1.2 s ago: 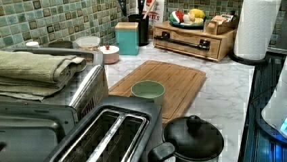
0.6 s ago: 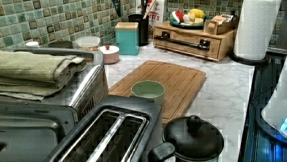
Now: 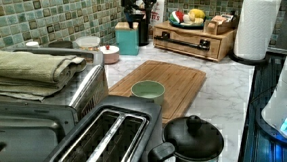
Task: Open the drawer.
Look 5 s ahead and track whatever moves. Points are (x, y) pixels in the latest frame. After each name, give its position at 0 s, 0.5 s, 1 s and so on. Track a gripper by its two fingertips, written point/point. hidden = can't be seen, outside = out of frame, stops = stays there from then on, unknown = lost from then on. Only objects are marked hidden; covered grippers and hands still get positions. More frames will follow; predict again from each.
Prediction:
wooden drawer with black handle: (187, 43) (187, 43) (187, 43) (187, 43) (187, 43) (187, 43) (187, 43) (187, 43) (186, 43) (183, 44) (178, 47)
black robot gripper: (131, 28)/(148, 21) (148, 28)/(163, 21) (160, 32)/(174, 25) (169, 37)/(181, 29) (168, 38)/(180, 32) (166, 43)/(178, 36) (165, 50)/(177, 43) (167, 57)/(178, 50) (167, 58)/(179, 51) (162, 61)/(174, 53) (152, 66)/(165, 58)

